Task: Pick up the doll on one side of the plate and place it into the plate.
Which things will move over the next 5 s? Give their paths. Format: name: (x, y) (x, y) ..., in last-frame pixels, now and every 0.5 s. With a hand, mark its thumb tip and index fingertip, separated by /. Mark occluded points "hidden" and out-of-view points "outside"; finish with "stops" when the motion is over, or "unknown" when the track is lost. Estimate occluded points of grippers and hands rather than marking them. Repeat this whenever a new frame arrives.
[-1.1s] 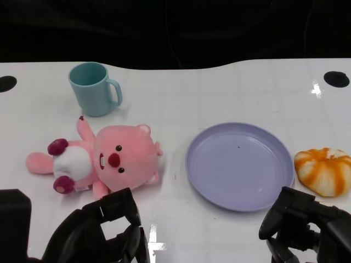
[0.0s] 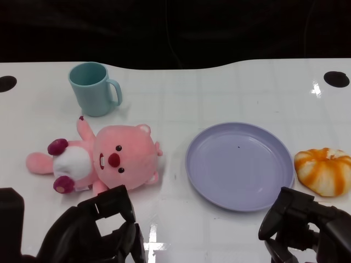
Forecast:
pink plush doll: (100, 159) (100, 159) (100, 159) (100, 159) (99, 157) (99, 155) (99, 154) (103, 156) (108, 159) (114, 166) (131, 161)
left black robot hand: (133, 224)/(134, 221) (123, 210)/(123, 181) (113, 196)/(112, 141) (105, 184)/(103, 110) (104, 180)/(102, 118) (102, 177)/(101, 125) (102, 175)/(101, 131) (104, 177)/(101, 136) (106, 179)/(103, 140) (110, 185)/(109, 142) (126, 180)/(126, 132)
right black robot hand: (267, 240)/(261, 238) (264, 240)/(258, 238) (261, 240)/(255, 238) (259, 241)/(253, 239) (259, 243)/(253, 241) (259, 245)/(254, 243) stops

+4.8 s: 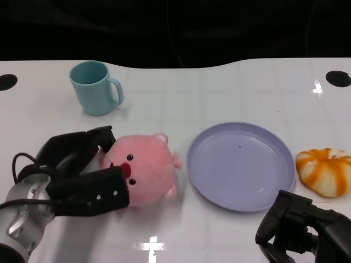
pink plush doll: (118, 171) (152, 147) (187, 127) (223, 133) (230, 152) (229, 155) (229, 152) stops
left black robot hand: (112, 189)/(113, 143) (146, 166)/(147, 117) (182, 147)/(182, 95) (219, 150)/(216, 102) (231, 158)/(236, 111) (226, 158)/(235, 111) (218, 157)/(229, 109) (202, 162)/(217, 123) (169, 185)/(183, 167) (145, 211)/(156, 206) (138, 229)/(144, 226)
right black robot hand: (261, 245)/(257, 242) (259, 246)/(255, 243) (257, 247)/(253, 244) (254, 248)/(250, 245) (252, 248)/(248, 245) (254, 247)/(249, 244) (256, 245)/(252, 242) (257, 244)/(253, 241) (257, 244)/(253, 241) (257, 246)/(253, 243) (258, 247)/(254, 245)

